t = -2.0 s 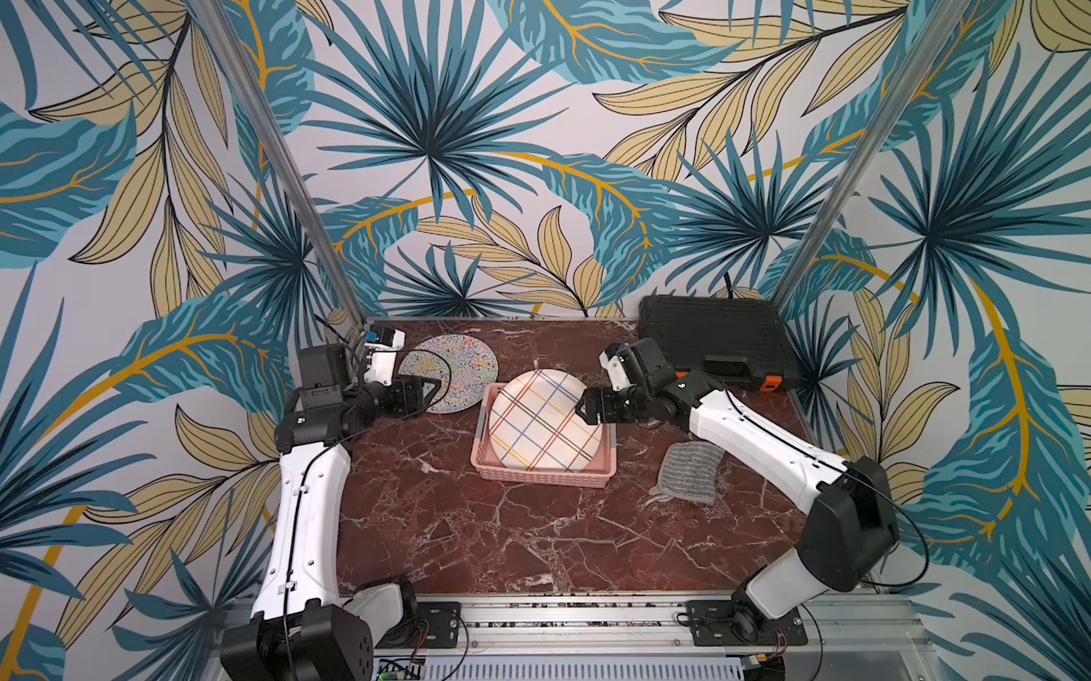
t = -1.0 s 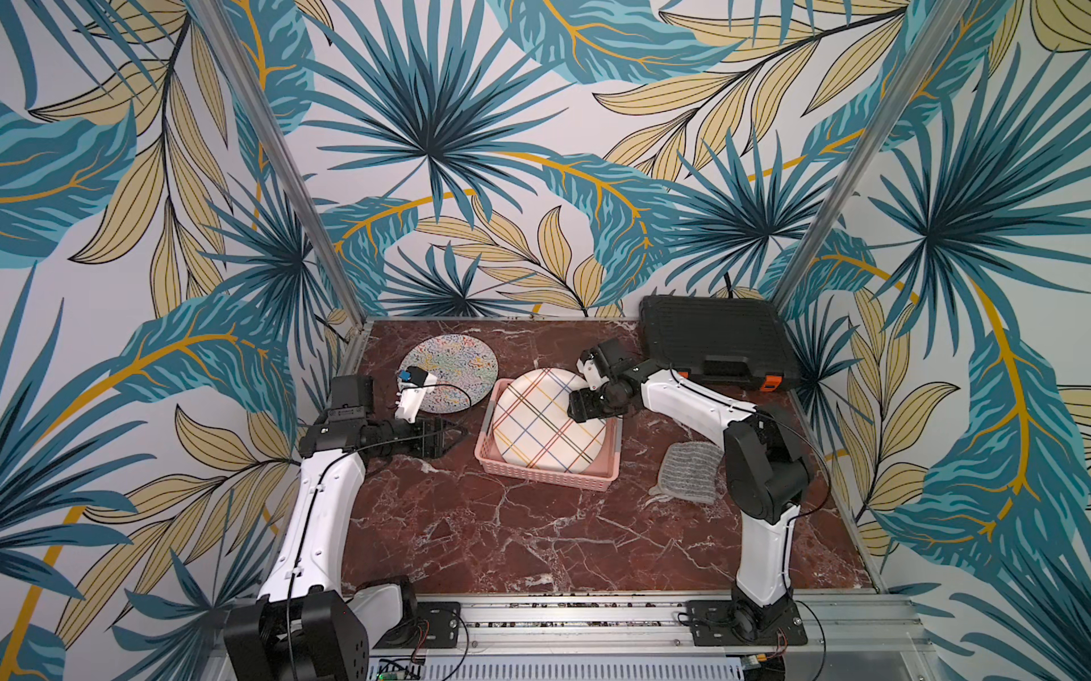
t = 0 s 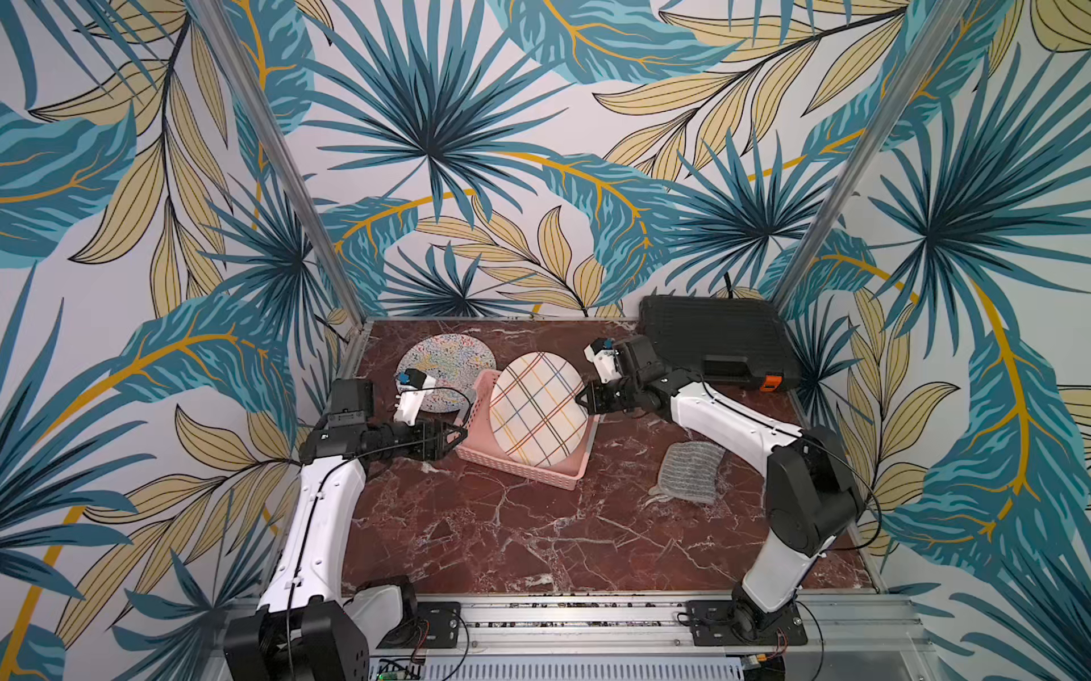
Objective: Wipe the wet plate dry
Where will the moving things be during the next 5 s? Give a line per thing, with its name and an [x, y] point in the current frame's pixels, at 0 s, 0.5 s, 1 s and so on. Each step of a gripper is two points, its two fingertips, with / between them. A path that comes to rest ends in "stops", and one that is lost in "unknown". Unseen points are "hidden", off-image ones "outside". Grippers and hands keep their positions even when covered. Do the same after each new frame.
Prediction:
white plaid plate: [539, 409] [585, 408] [577, 417] [560, 422] [553, 418] [546, 415] stops
pink plastic basket: [528, 429] [550, 428] [557, 429] stops
gray striped cloth: [689, 472] [689, 472] [689, 472] [689, 472] [689, 472] [689, 472] [689, 472] [689, 472] [689, 449] [616, 408] [556, 384]
robot's left gripper: [444, 429]/[466, 433] [442, 428]/[465, 433] [457, 405]/[485, 415] [481, 411]/[501, 419] [493, 416]/[500, 420] stops
robot's right gripper: [578, 399]/[579, 399] [629, 400]/[631, 399] [626, 398]/[627, 398] [617, 413]/[618, 413] [609, 409]/[609, 409] [611, 411]/[623, 410] [690, 454]/[720, 467] [682, 459]/[706, 471] [694, 454]/[696, 455] [627, 403]/[629, 403] [524, 378]/[526, 377]

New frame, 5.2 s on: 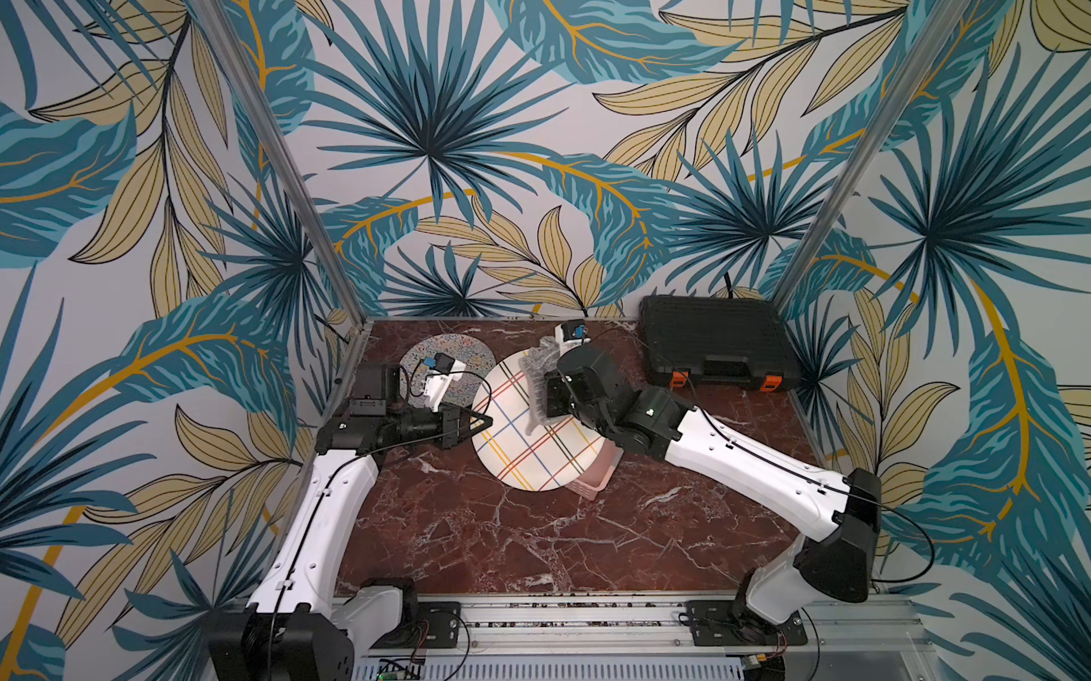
white plaid plate: [540, 419] [540, 419] [540, 419] [538, 418] [536, 413] [534, 411] [536, 413] [543, 438] [555, 460] stops
gray striped cloth: [549, 381] [548, 395] [547, 409] [577, 428] [506, 450] [536, 461] [612, 430] [619, 358] [538, 353] [529, 388] [552, 396]
robot's left gripper: [490, 421]/[491, 421] [491, 420]/[491, 421] [490, 421]/[491, 421] [490, 420]/[490, 420] [486, 415]/[487, 416] [486, 414]/[487, 414] [488, 418]/[489, 419] [490, 436]/[491, 437] [505, 447]/[505, 448] stops
robot's right gripper: [549, 375]/[551, 375] [566, 380]/[568, 379] [517, 403]/[519, 402] [593, 418]/[595, 418] [488, 438]/[490, 437] [525, 465]/[527, 464] [625, 429]/[627, 429] [626, 338]/[628, 339] [513, 357]/[515, 358] [501, 411]/[503, 411] [549, 405]/[550, 405]

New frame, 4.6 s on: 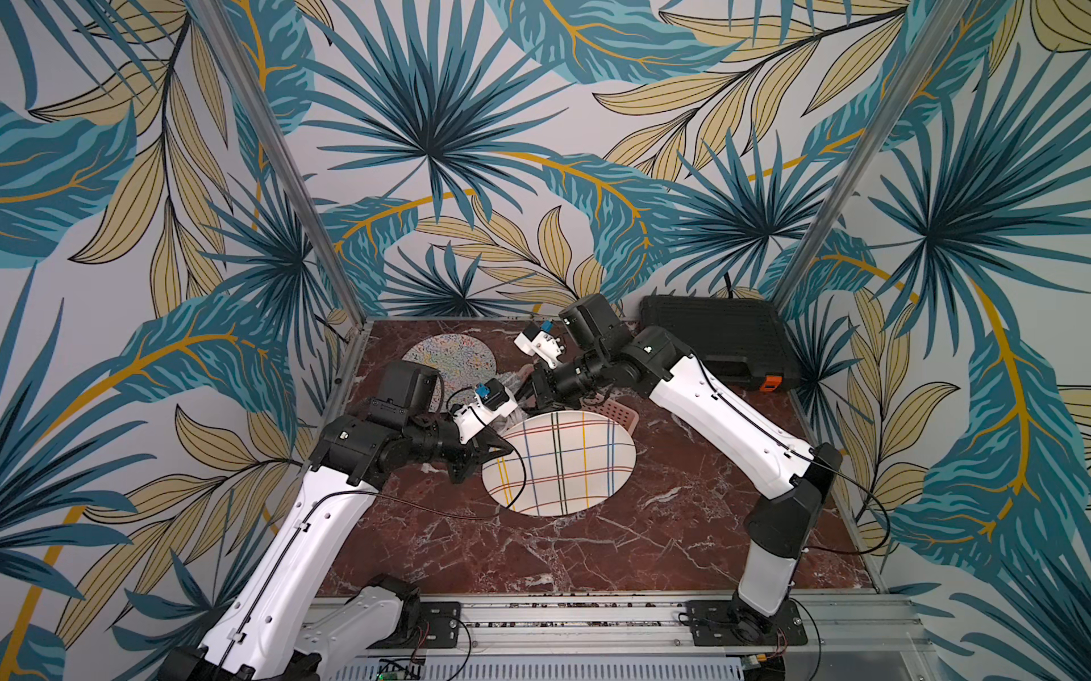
white plaid plate: [559, 463] [557, 458] [554, 452] [542, 439] [545, 429] [539, 423] [532, 417] [525, 405] stops
gray striped cloth: [527, 395] [559, 396] [590, 397] [602, 414] [603, 424] [597, 441] [588, 460] [583, 463] [561, 478] [535, 485] [509, 489]
robot's left gripper: [510, 445]/[511, 447] [510, 446]/[511, 447] [502, 434]/[503, 436] [494, 402]/[495, 403] [494, 396]/[495, 396] [492, 386]/[493, 387] [485, 378]/[486, 378] [478, 370]/[479, 370] stops
robot's right gripper: [508, 412]/[509, 412] [559, 405]/[560, 405] [592, 404]/[593, 405] [600, 414]/[601, 415] [605, 420]/[606, 420] [601, 431]/[602, 431] [592, 441]/[594, 441] [584, 444]/[586, 443] [559, 464]/[561, 463] [540, 471]/[543, 470] [509, 470]/[511, 469]

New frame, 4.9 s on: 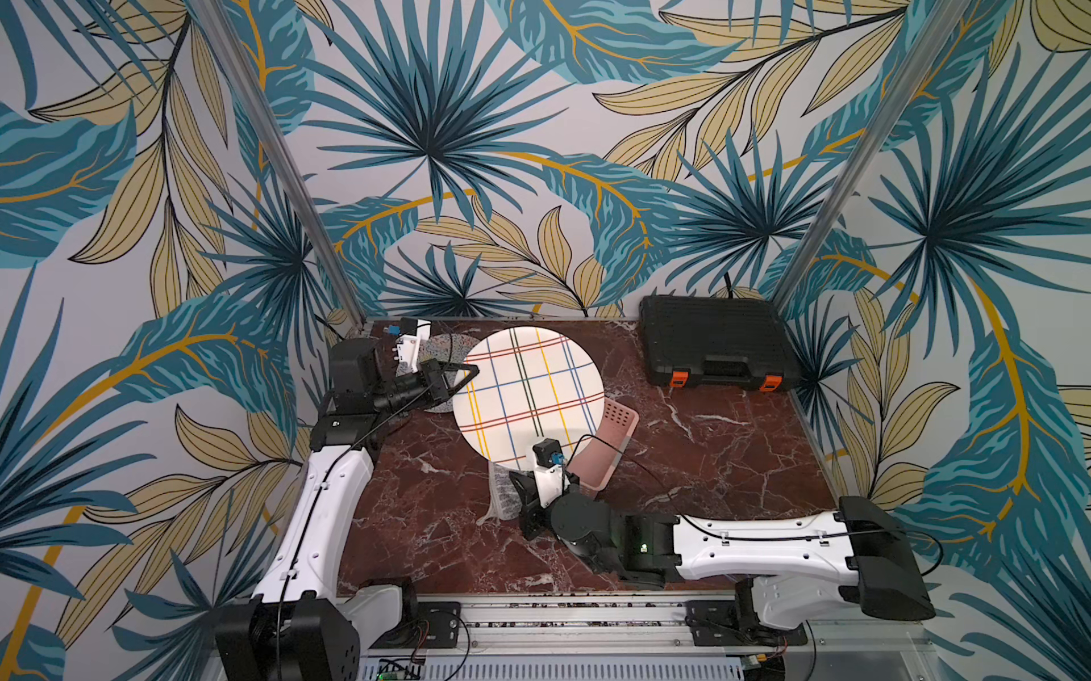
white plaid plate: [528, 400] [527, 394] [527, 392] [530, 394] [526, 399] [519, 402] [503, 403] [486, 397] [461, 372] [443, 354] [443, 358]
gray striped cloth: [513, 490] [486, 477] [461, 458] [446, 438] [490, 417] [636, 418] [693, 478] [690, 489] stops
robot's left gripper: [477, 371]/[477, 370] [474, 367]/[474, 367] [473, 366]/[474, 365] [476, 369]/[477, 369] [476, 373]/[477, 373] [466, 378]/[467, 378] [453, 382]/[454, 382] [438, 378]/[440, 377] [417, 357]/[419, 356] [403, 344]/[405, 344] [404, 348]/[406, 347]
robot's right gripper: [513, 471]/[515, 470] [490, 462]/[492, 461] [465, 447]/[468, 446] [447, 417]/[450, 417] [475, 417]/[478, 417] [624, 409]/[626, 410] [720, 470]/[722, 471] [684, 465]/[725, 486] [686, 451]/[729, 470] stops

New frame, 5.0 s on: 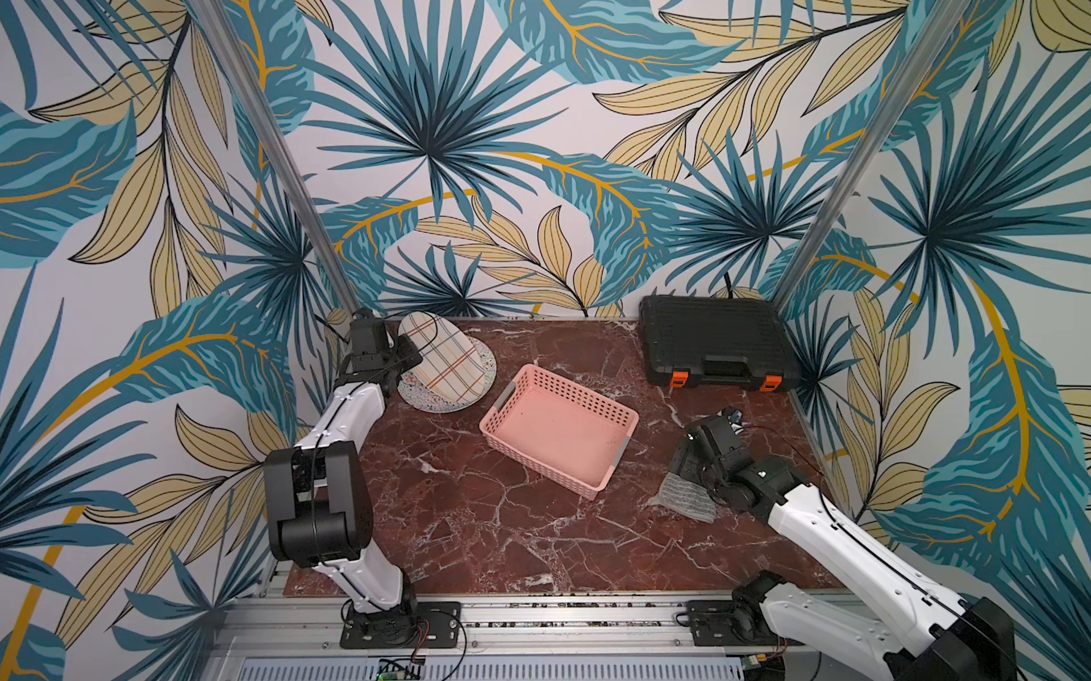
white plaid plate: [443, 358] [443, 358] [443, 358] [443, 356] [449, 360] [458, 363] [461, 365] [463, 369] [467, 375] stops
robot's left gripper: [404, 348]/[406, 347] [404, 348]/[405, 347] [403, 347]/[404, 346] [403, 346]/[405, 346] [408, 353]/[410, 352] [418, 356]/[419, 356] [419, 360]/[421, 359] [420, 367]/[422, 366] [415, 397]/[422, 394] [412, 403]/[426, 397] [400, 376]/[421, 370]
robot's right gripper: [678, 453]/[720, 471] [675, 454]/[717, 471] [675, 455]/[717, 471] [674, 455]/[716, 471] [673, 454]/[715, 470] [667, 450]/[710, 464] [660, 449]/[703, 461] [657, 445]/[700, 457] [656, 443]/[699, 455] [655, 444]/[699, 455] [636, 440]/[679, 450]

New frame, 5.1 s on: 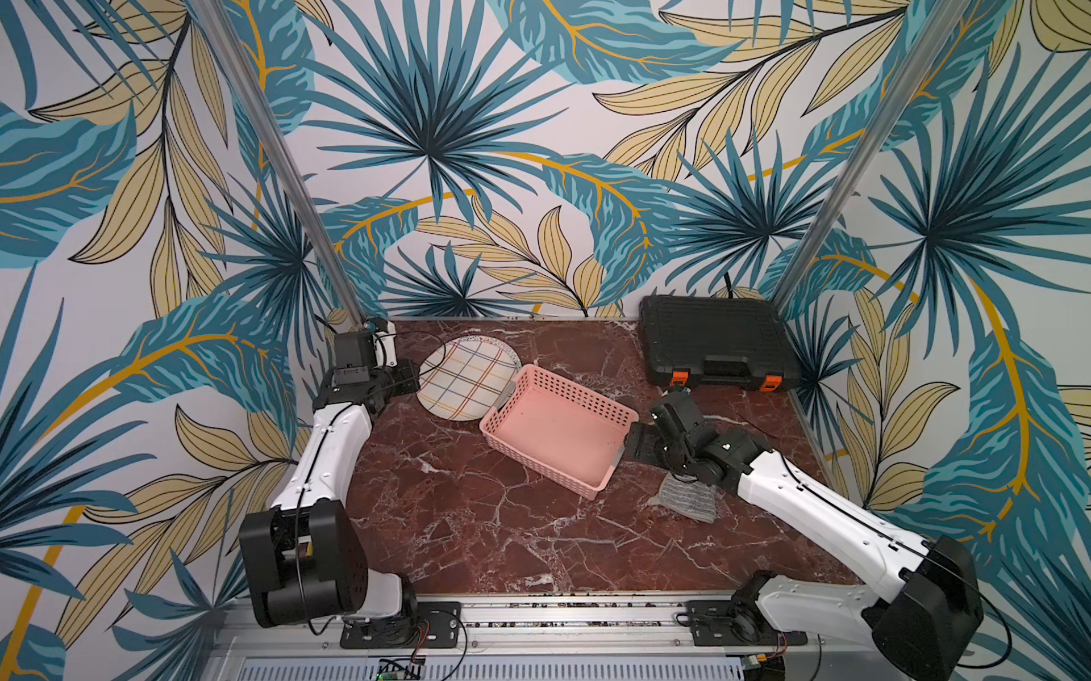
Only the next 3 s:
pink plastic basket: [559, 429] [559, 429] [570, 434] [581, 439] stops
robot's left gripper: [410, 370]/[420, 368] [463, 394]/[463, 394] [502, 431]/[502, 432] [481, 421]/[500, 436] [433, 421]/[473, 434] [422, 404]/[464, 411] [420, 404]/[463, 410]
robot's right gripper: [626, 440]/[667, 451] [605, 441]/[645, 455] [617, 425]/[654, 443] [660, 406]/[703, 418] [682, 414]/[731, 415] [690, 414]/[736, 417] [683, 406]/[725, 407]

